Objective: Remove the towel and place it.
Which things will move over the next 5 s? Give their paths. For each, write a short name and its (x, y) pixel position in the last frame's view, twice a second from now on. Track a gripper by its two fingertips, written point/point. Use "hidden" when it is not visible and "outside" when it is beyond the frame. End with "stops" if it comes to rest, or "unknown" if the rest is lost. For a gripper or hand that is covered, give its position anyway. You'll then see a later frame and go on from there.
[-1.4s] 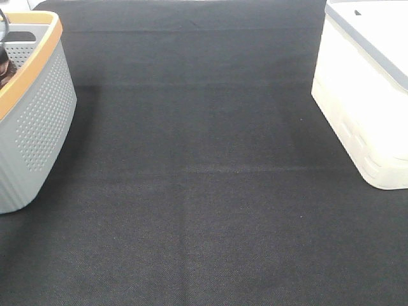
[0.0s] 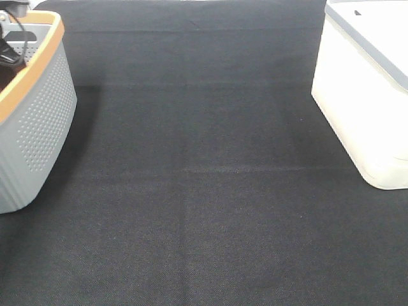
brown towel: hidden hidden hidden hidden hidden (5, 73) (9, 57) (29, 50) (55, 46) (81, 43) (161, 50)
left gripper: (3, 96)/(14, 96) outside (1, 89)/(8, 89) (1, 100)/(8, 100) (1, 106)/(7, 106) outside outside outside outside outside outside

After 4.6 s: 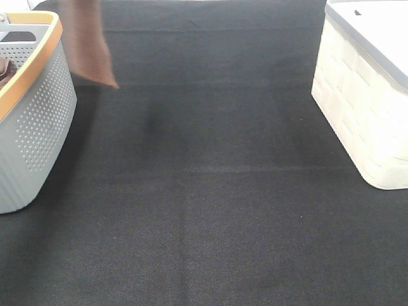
brown towel: (87, 42) (149, 55) (100, 79) (124, 80) (140, 107) (151, 105) (162, 103) (169, 101) (178, 104) (188, 106) (188, 104)
right gripper: outside outside outside (341, 84)/(342, 70) (314, 16)/(315, 9) (296, 44)/(295, 35) (277, 71)/(275, 62) (273, 101)/(270, 90) (276, 127)/(271, 116) (267, 144)/(262, 132) (262, 149)/(257, 137)

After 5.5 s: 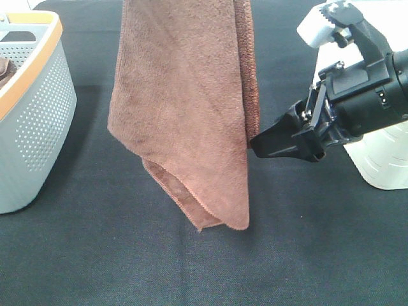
brown towel: (187, 102) (187, 103) (185, 102) (186, 101) (188, 94) (190, 87) (192, 80) (194, 73) (196, 66) (198, 60) (200, 77)
left gripper: outside outside outside outside outside outside outside outside outside (107, 17)/(111, 18) (107, 41)/(111, 43)
right gripper: (256, 154)/(251, 142) (247, 139)/(245, 126) (246, 140)/(245, 125) (249, 128)/(248, 112) (254, 112)/(253, 99) (258, 97)/(258, 86) (262, 81)/(263, 72) (266, 66)/(268, 59) (270, 50)/(273, 46) (274, 34)/(278, 32) (279, 54)/(284, 53)

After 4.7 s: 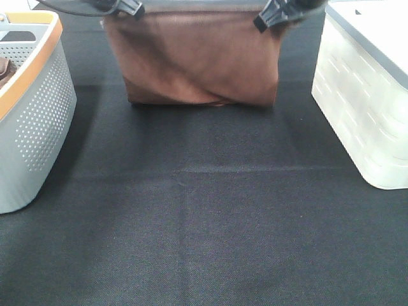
brown towel: (199, 57) (201, 86) (204, 98) (203, 118) (201, 139) (204, 154) (208, 168) (209, 173) stops
left gripper: (107, 17)/(111, 18) (107, 52)/(111, 54) (108, 69)/(113, 71) (108, 115)/(113, 118) (108, 161)/(113, 164) (99, 172)/(116, 180) (88, 176)/(120, 191) (85, 178)/(121, 194) (92, 175)/(130, 188) (108, 179)/(147, 189) (116, 203)/(150, 215)
right gripper: (275, 29)/(280, 28) (281, 65)/(286, 64) (291, 87)/(296, 86) (295, 124)/(300, 122) (299, 161)/(304, 159) (299, 179)/(319, 173) (300, 195)/(335, 183) (292, 199)/(342, 186) (282, 185)/(336, 178) (278, 169)/(331, 165) (278, 160)/(333, 158)

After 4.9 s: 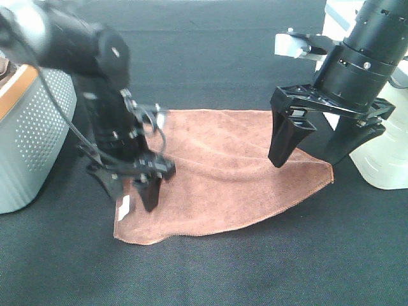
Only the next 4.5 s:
brown towel: (209, 172) (210, 171) (213, 178) (217, 186) stops
left gripper: (116, 201)/(150, 211) (117, 210)/(149, 226) (107, 200)/(142, 219) (98, 189)/(135, 210) (82, 110)/(102, 120) outside outside outside outside outside
right gripper: (277, 166)/(330, 164) (283, 144)/(339, 143) (312, 112)/(371, 113) (342, 80)/(405, 82) outside outside outside outside outside outside

